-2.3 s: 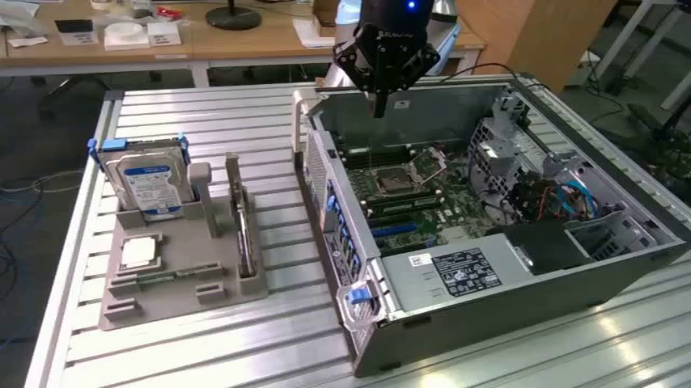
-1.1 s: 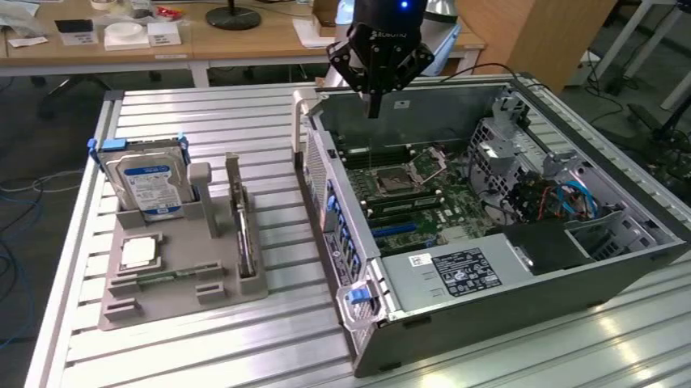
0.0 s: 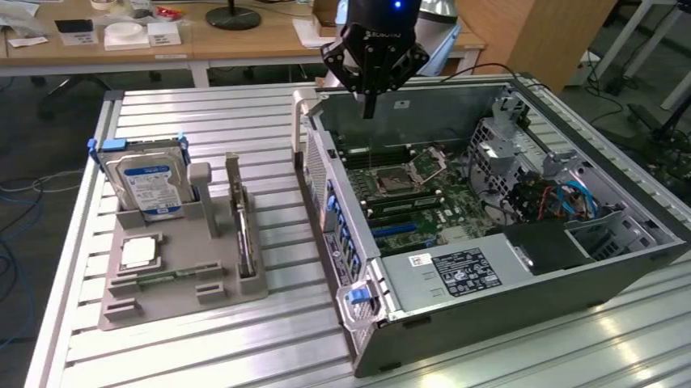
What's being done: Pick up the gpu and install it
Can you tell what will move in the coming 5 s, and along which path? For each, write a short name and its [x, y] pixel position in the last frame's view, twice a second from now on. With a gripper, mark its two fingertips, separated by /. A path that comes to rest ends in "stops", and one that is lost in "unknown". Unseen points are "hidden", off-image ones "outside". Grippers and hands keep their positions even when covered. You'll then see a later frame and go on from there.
gripper: [366, 116]/[365, 116] [363, 116]/[363, 116] [361, 116]/[360, 116] [358, 116]/[358, 116] [356, 117]/[355, 117] [354, 117]/[353, 117] [352, 117]/[351, 117] [350, 117]/[349, 117] [348, 117]/[347, 118] stops

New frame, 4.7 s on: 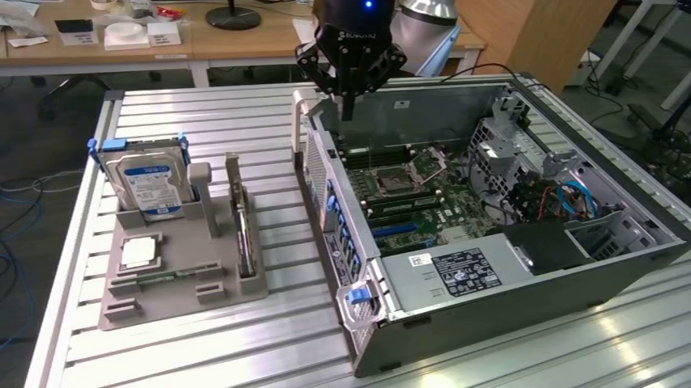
gripper: [345, 118]/[344, 118] [343, 118]/[342, 118] [341, 118]/[340, 118] [339, 119]/[338, 119] [337, 119]/[336, 119] [335, 119]/[334, 119] [333, 120]/[332, 120] [331, 120]/[330, 120] [329, 120]/[328, 120] stops

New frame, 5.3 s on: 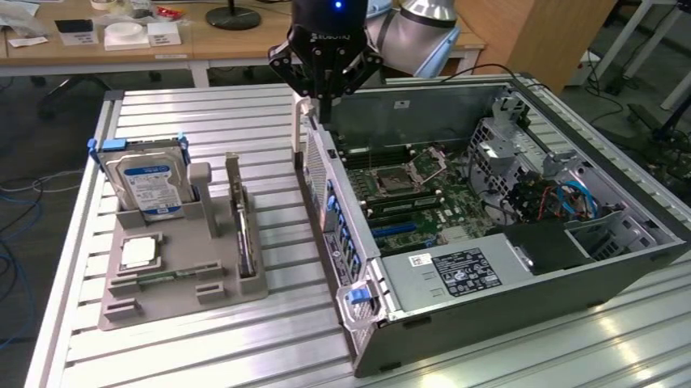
gripper: [323, 121]/[323, 121] [321, 121]/[321, 121] [319, 122]/[319, 122] [316, 122]/[316, 122] [313, 122]/[312, 122] [311, 123]/[310, 123] [309, 123]/[308, 123] [307, 123]/[306, 124] [305, 124]/[304, 124] stops

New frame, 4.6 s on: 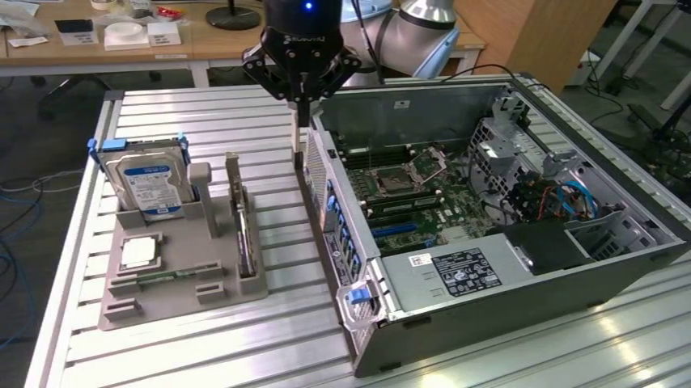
gripper: [302, 124]/[302, 124] [300, 125]/[300, 125] [298, 125]/[297, 125] [296, 126]/[295, 126] [293, 126]/[293, 126] [291, 127]/[291, 127] [289, 127]/[288, 127] [286, 128]/[286, 128] [284, 128]/[283, 128] stops

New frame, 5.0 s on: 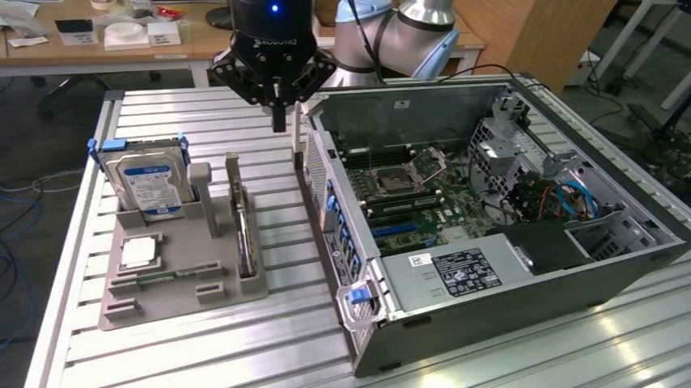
gripper: [279, 129]/[279, 129] [277, 130]/[277, 130] [275, 130]/[274, 130] [272, 131]/[272, 131] [270, 132]/[269, 132] [267, 132]/[267, 132] [265, 133]/[264, 133] [262, 134]/[261, 134] [259, 135]/[259, 135] stops

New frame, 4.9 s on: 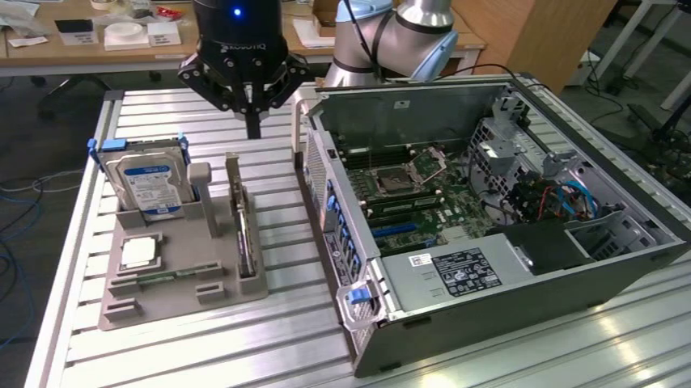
gripper: [255, 136]/[254, 136] [253, 137]/[252, 137] [250, 137]/[250, 137] [248, 138]/[247, 138] [245, 139]/[244, 139] [241, 140]/[241, 140] [236, 141]/[235, 141] [230, 142]/[229, 142] [224, 143]/[223, 143] stops

